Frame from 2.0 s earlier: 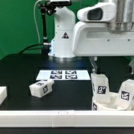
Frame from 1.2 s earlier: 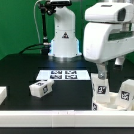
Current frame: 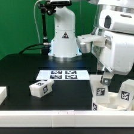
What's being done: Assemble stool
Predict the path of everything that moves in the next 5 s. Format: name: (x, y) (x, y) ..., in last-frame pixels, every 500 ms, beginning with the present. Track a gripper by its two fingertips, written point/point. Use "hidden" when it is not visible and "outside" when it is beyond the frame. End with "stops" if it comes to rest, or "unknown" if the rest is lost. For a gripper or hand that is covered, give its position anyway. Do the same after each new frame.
white stool leg: (100, 90) (98, 90) (100, 90) (101, 89) (102, 89) (103, 90) (104, 91) (108, 92) (111, 93) (112, 94) (111, 94)
white stool leg: (126, 94) (126, 94) (126, 94) (126, 94) (127, 94) (127, 94) (127, 94) (128, 92) (129, 91) stops
gripper: (106, 84)/(100, 77) (103, 83)/(100, 78) (99, 82)/(104, 79) (99, 81)/(109, 80) (98, 80)/(111, 80) (97, 79)/(111, 81) (97, 80)/(109, 83) (101, 80)/(109, 84) (106, 81)/(110, 84) (112, 73)/(126, 80) (109, 72)/(133, 77)

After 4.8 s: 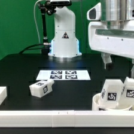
gripper: (111, 71)/(132, 77) (106, 74)/outside (106, 76)/(133, 75) (106, 80)/(127, 76) (110, 82)/(118, 76) (110, 87)/(107, 79) (107, 90)/(104, 84) (105, 89)/(104, 85) (102, 88)/(107, 85) (101, 88)/(111, 86) (100, 87)/(114, 86)

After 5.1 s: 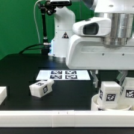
white stool leg: (109, 95) (108, 95) (105, 95) (101, 94) stops
gripper: (100, 87)/(114, 87) (101, 87)/(115, 88) (103, 86)/(116, 89) (101, 85)/(111, 89) (81, 75)/(102, 79) (63, 72)/(83, 76) (56, 75)/(78, 79) (17, 78)/(37, 82) (17, 80)/(37, 84) (18, 81)/(36, 85) (24, 80)/(43, 83)

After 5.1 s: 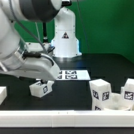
white stool leg: (41, 88) (41, 88) (41, 88) (41, 88) (43, 84) (58, 69) (62, 69) (68, 68) (77, 68) (89, 70) (101, 71)
gripper: (24, 79)/(42, 82) (28, 81)/(45, 84) (28, 87)/(47, 91) (31, 90)/(42, 92) (34, 85)/(43, 87) (50, 70)/(60, 72) (49, 76)/(61, 78) (62, 61)/(74, 62) (66, 64)/(78, 65) (86, 60)/(100, 59) (100, 62)/(113, 61)

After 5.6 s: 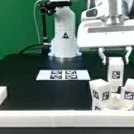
white stool leg: (101, 93) (99, 93) (98, 93) (96, 93) (96, 92) (95, 91) (95, 91) (95, 91) (95, 90) (94, 89) (94, 89)
white stool leg: (129, 93) (127, 93) (126, 93) (124, 93) (124, 92) (123, 92) (123, 92) (123, 92) (123, 92) (122, 91) (122, 91)
white stool leg: (116, 73) (114, 72) (113, 72) (111, 72) (110, 76) (109, 80) (109, 81) (110, 79) (110, 76) (111, 78) (111, 79)
round white stool seat: (112, 106) (111, 106) (109, 106) (107, 105) (107, 105) (107, 104) (107, 104) (107, 104) (107, 103) (107, 103) (107, 102)
gripper: (110, 64)/(123, 64) (111, 67)/(123, 67) (108, 63)/(121, 63) (104, 62)/(117, 63) (100, 66)/(113, 67) (104, 71)/(116, 72) (105, 71)/(117, 72) (106, 69)/(118, 69) (105, 67)/(118, 67) (106, 70)/(118, 71) (105, 70)/(118, 71)

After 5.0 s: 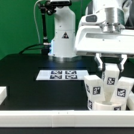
white stool leg: (94, 89) (94, 89) (94, 89) (94, 89) (94, 89) (94, 89) (94, 89) (94, 89) (94, 89) (90, 88) (85, 86)
white stool leg: (122, 91) (122, 91) (122, 91) (122, 91) (122, 91) (122, 91) (122, 91) (122, 91) (122, 91) (117, 91) (110, 91)
white stool leg: (111, 79) (107, 79) (105, 80) (105, 80) (105, 80) (105, 80) (105, 80) (105, 80) (106, 80) (105, 80) (104, 80)
round white stool seat: (107, 102) (106, 102) (107, 102) (107, 102) (107, 102) (107, 102) (107, 102) (107, 102) (107, 102) (104, 102) (100, 101)
gripper: (105, 70)/(118, 71) (100, 71)/(122, 72) (95, 68)/(119, 68) (91, 66)/(116, 66) (88, 69)/(112, 69) (90, 67)/(115, 66) (92, 69)/(116, 68) (95, 72)/(118, 71) (100, 74)/(113, 73) (100, 74)/(112, 74) (98, 73)/(108, 74)

